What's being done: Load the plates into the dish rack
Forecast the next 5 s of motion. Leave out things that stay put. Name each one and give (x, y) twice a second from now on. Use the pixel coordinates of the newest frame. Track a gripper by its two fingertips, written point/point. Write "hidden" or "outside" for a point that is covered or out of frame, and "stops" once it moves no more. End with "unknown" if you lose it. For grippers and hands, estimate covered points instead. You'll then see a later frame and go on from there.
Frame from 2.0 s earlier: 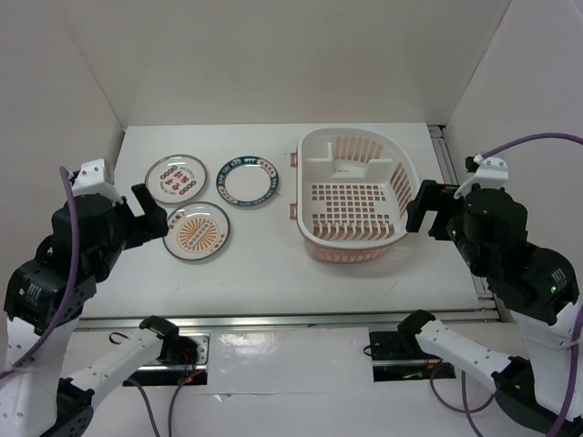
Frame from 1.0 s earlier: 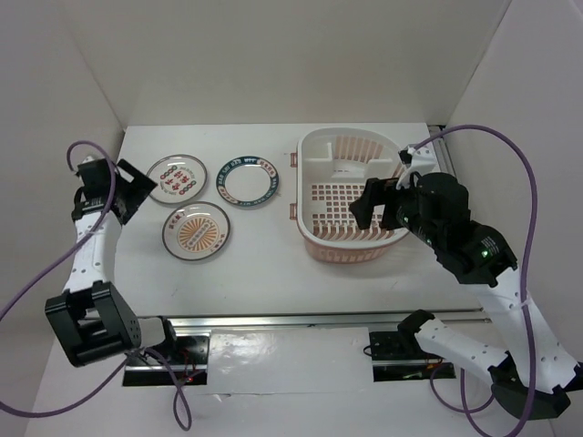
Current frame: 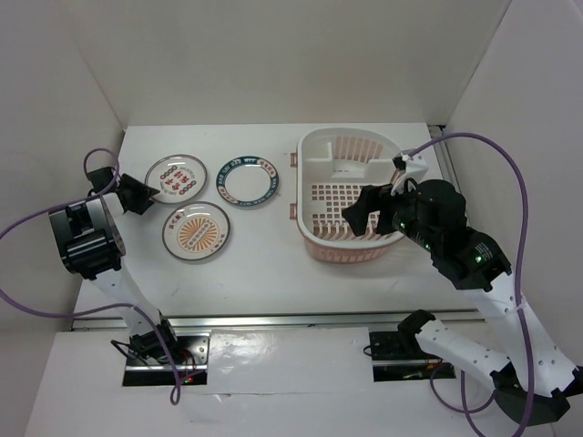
white plate with red characters: (176, 178) (176, 174) (177, 131) (231, 141) (252, 149) (290, 140) (347, 146) (340, 194) (344, 202) (343, 208) (339, 211)
robot's left gripper: (151, 202)/(157, 191) (152, 191)/(153, 189) (140, 146)/(141, 145) (203, 144)/(205, 144) (218, 147)/(219, 147) (210, 151)/(224, 143) (195, 148)/(215, 138) (190, 152)/(212, 140) stops
robot's right gripper: (344, 210)/(376, 202) (342, 212)/(373, 204) (313, 207)/(340, 197) (282, 160)/(306, 147) (278, 154)/(293, 147) (306, 150)/(308, 150) (383, 157)/(385, 158) (359, 191)/(361, 192) (363, 200)/(365, 200) (360, 208)/(361, 208) (355, 212)/(356, 212)

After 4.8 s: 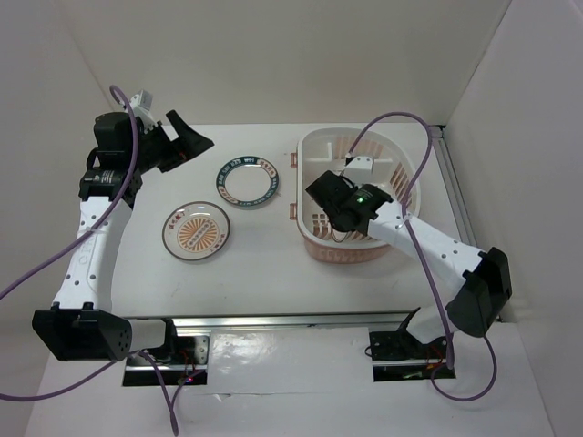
white plate with green rim: (247, 180) (247, 180) (247, 180) (247, 180) (247, 180) (247, 180) (248, 180) (249, 178) (235, 153) (237, 155) (246, 164)
robot's left gripper: (190, 153)/(212, 142) (190, 154)/(213, 143) (190, 155)/(212, 143) (191, 156)/(213, 144) (200, 166)/(220, 153) (206, 182)/(224, 170) (215, 183)/(225, 175) (227, 176)/(227, 176) (206, 150)/(206, 150) (200, 154)/(200, 154) (208, 159)/(208, 159)
robot's right gripper: (358, 209)/(359, 209) (353, 213)/(355, 214) (344, 216)/(356, 217) (325, 214)/(359, 217) (313, 207)/(352, 206) (293, 220)/(331, 207) (284, 228)/(321, 212) (287, 229)/(323, 214) (291, 200)/(328, 189) (286, 150)/(318, 137) (282, 156)/(300, 147)

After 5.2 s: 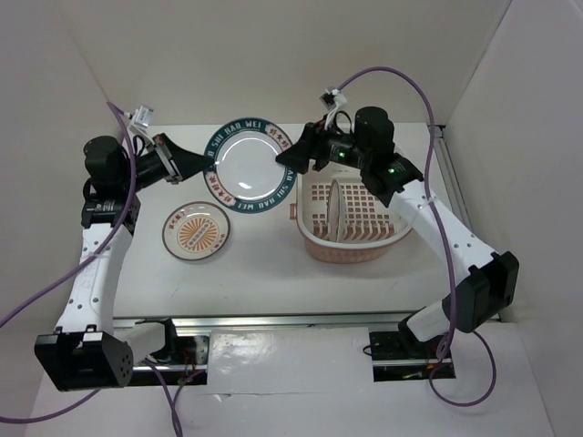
white plate with green rim: (250, 165) (278, 152) (370, 131) (381, 183) (366, 209) (362, 210) (360, 211) (358, 211) (356, 212) stops
robot's left gripper: (213, 159)/(213, 159) (207, 163)/(223, 160) (196, 179)/(218, 174) (197, 183)/(218, 177) (197, 183)/(218, 177) (197, 185)/(218, 179) (197, 185)/(218, 179) (197, 185)/(218, 179) (196, 184)/(218, 178) (195, 184)/(217, 178) (191, 185)/(214, 178)
robot's right gripper: (276, 158)/(289, 150) (291, 151)/(293, 151) (403, 121)/(406, 122) (397, 180)/(400, 180) (380, 200)/(383, 200) (377, 205)/(379, 205) (375, 207)/(378, 207) (375, 209)/(377, 209) (367, 212)/(377, 212) (357, 211)/(383, 211) (352, 195)/(389, 197)

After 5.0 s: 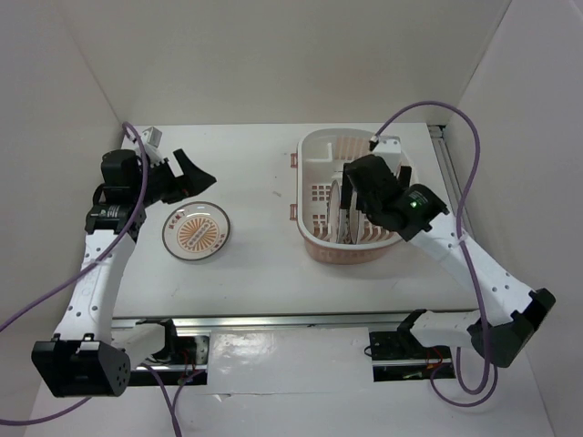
plate with orange sunburst: (196, 230) (196, 230) (196, 230) (197, 229) (200, 219) (198, 197) (232, 188) (252, 184) (298, 173) (376, 170) (391, 187)
robot's left gripper: (191, 185)/(214, 178) (176, 262)/(192, 238) (180, 276)/(190, 250) (183, 261)/(187, 249) (185, 247)/(186, 244) (173, 214)/(174, 212) (196, 200)/(198, 199) (205, 200)/(207, 200) (186, 199)/(204, 194) (186, 211)/(206, 202) (186, 213)/(206, 203)
robot's right gripper: (352, 195)/(389, 197) (321, 203)/(358, 194) (295, 213)/(327, 197) (287, 212)/(318, 195) (289, 216)/(319, 199) (283, 211)/(314, 195) (270, 180)/(300, 164) (273, 178)/(273, 178) (343, 144)/(343, 144) (418, 166)/(419, 166) (416, 186)/(417, 187)

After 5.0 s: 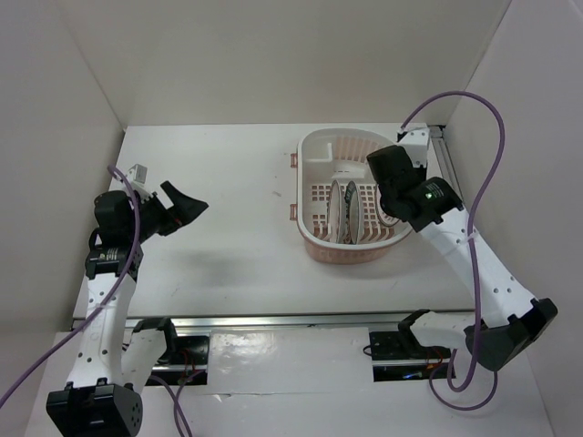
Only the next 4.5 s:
plate with orange sunburst: (391, 188) (383, 205) (380, 208) (378, 210) (376, 211) (374, 212) stops
robot's left gripper: (186, 213)/(206, 203) (185, 213)/(205, 203) (184, 213)/(204, 203) (184, 213)/(204, 203) (184, 214)/(204, 204) (183, 214)/(203, 204) (182, 214)/(202, 204) (182, 214)/(202, 204) (176, 218)/(199, 209) (158, 223)/(186, 215)
robot's right gripper: (414, 188)/(415, 188) (405, 202)/(406, 202) (402, 206)/(402, 206) (401, 208)/(402, 208) (398, 211)/(398, 211) (389, 212)/(404, 213) (384, 210)/(402, 211) (370, 205)/(407, 210) (384, 199)/(424, 204) (412, 219)/(453, 224)

